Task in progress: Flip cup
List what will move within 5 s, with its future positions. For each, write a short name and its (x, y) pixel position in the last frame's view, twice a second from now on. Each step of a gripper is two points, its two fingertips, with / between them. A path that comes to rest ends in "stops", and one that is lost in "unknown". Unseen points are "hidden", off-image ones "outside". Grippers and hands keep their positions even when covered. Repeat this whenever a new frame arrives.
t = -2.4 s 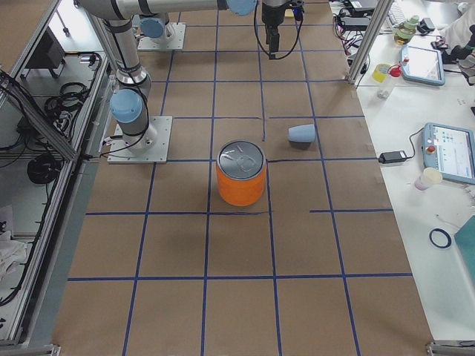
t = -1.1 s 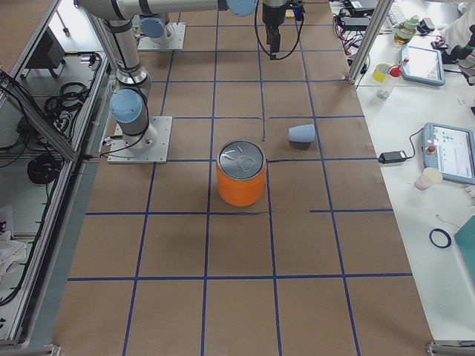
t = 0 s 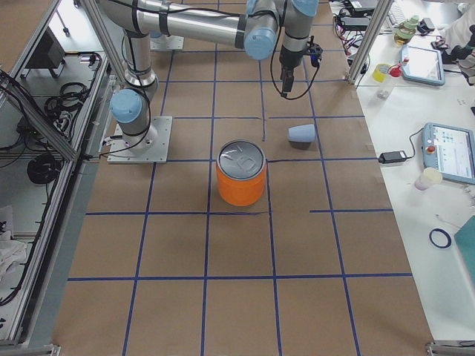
light blue cup: (301, 133) (301, 133) (301, 133) (301, 133) (304, 129) (306, 113) (295, 92) (284, 71) (277, 61) stops
robot's right gripper: (282, 80)/(283, 95) (300, 105)/(301, 120) (301, 120)/(302, 135) (298, 126)/(300, 140) (301, 128)/(303, 141) (303, 102)/(310, 112) (285, 66)/(296, 71) (274, 61)/(287, 62) (267, 61)/(280, 61) (265, 64)/(279, 63) (267, 62)/(283, 61)

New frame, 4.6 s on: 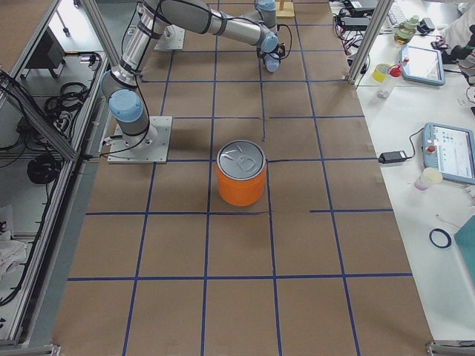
light blue cup: (272, 62) (275, 62) (275, 63) (275, 63) (275, 63) (275, 63) (275, 63) (277, 59) (280, 46) (284, 33) (285, 28)
robot's left gripper: outside outside outside (270, 1)/(271, 7) (277, 27)/(278, 30) (280, 46)/(282, 43) (279, 53)/(282, 48) (279, 54)/(281, 51) (284, 46)/(284, 45) (289, 27)/(289, 27) (288, 23)/(288, 24)
robot's right gripper: (265, 64)/(279, 63) (268, 61)/(284, 61) (275, 59)/(287, 66) (284, 70)/(289, 81) (287, 77)/(290, 89) (288, 81)/(291, 93) (289, 82)/(291, 94) (291, 74)/(291, 87) (285, 53)/(285, 67) (273, 44)/(272, 59) (271, 46)/(270, 61)

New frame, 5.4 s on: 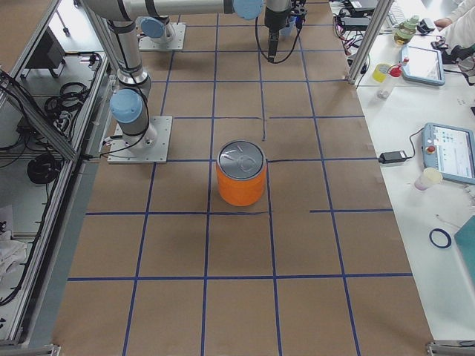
robot's left gripper: (288, 26)/(288, 27) (288, 27)/(288, 28) (288, 19)/(287, 26) outside/(276, 2) outside outside stops

